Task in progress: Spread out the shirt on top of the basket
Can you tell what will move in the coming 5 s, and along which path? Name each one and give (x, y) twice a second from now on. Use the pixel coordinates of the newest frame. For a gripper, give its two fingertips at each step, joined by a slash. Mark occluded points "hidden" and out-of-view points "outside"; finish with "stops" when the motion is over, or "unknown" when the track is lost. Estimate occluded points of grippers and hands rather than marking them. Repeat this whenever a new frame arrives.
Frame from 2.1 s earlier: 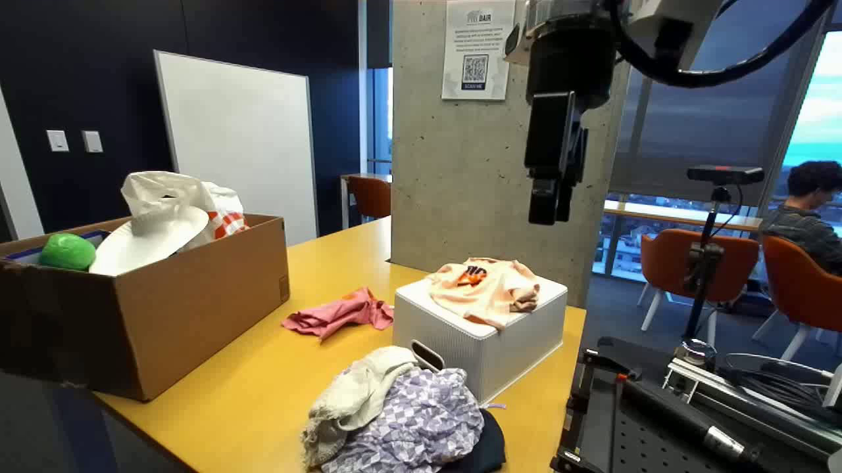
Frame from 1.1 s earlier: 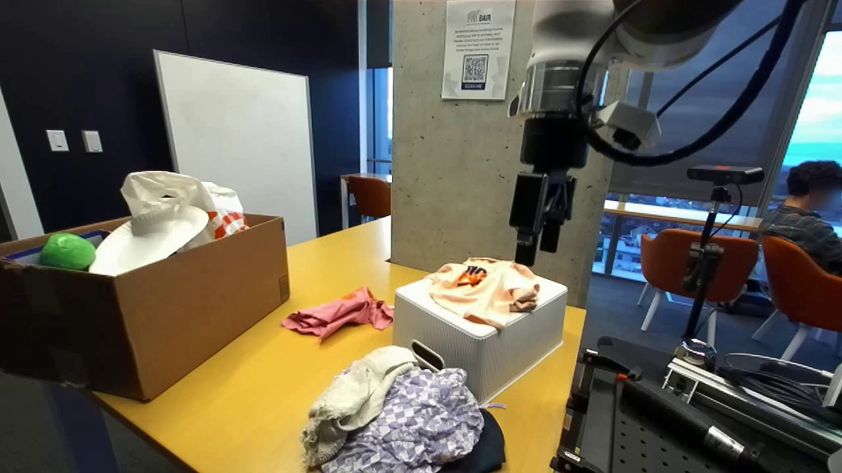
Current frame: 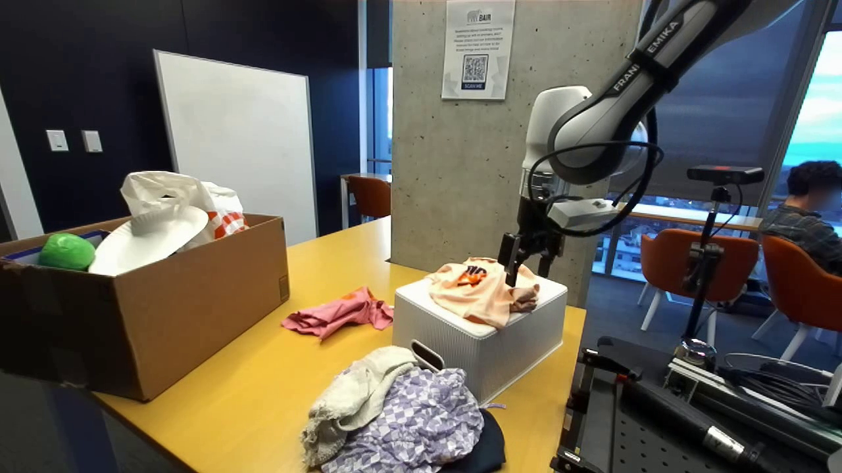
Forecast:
peach printed shirt: (483, 289) (483, 289) (483, 289) (483, 289) (481, 290) (479, 291) (475, 292) (470, 292) (466, 292) (457, 298) (446, 308)
gripper: (541, 276)/(512, 286) (512, 288)/(482, 298) (510, 308)/(479, 320) (508, 319)/(483, 328) (494, 321)/(488, 324) (488, 328)/(486, 329) (477, 310)/(475, 311) (455, 262)/(453, 263) (418, 228)/(416, 228) (372, 226)/(370, 226) (335, 240)/(333, 240)

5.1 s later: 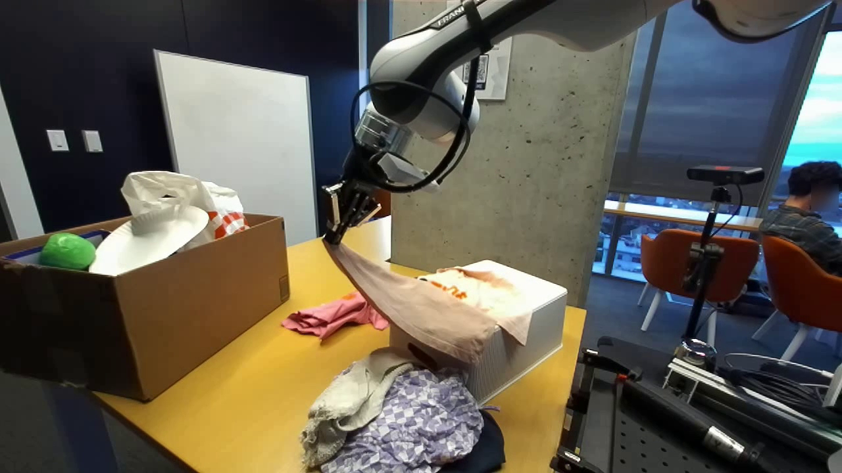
peach printed shirt: (445, 309) (435, 322) (434, 323) (434, 323) (434, 323) (434, 323) (434, 323) (434, 323) (435, 323) (437, 323) (445, 320)
gripper: (334, 243)/(331, 242) (357, 254)/(336, 254) (440, 264)/(406, 263) (524, 273)/(491, 270) (549, 273)/(516, 269) (546, 285)/(513, 283) (519, 282)/(488, 281) (498, 295)/(467, 295) (494, 298)/(464, 300) (505, 297)/(475, 303) (523, 295)/(492, 300)

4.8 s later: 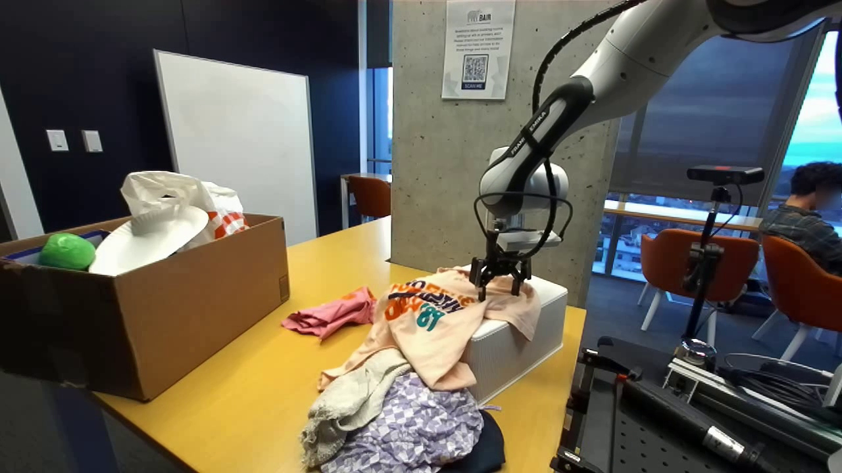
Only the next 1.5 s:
peach printed shirt: (441, 322) (452, 317) (474, 314) (483, 313)
gripper: (514, 296)/(484, 302) (541, 293)/(509, 299) (581, 286)/(548, 294) (597, 278)/(563, 289)

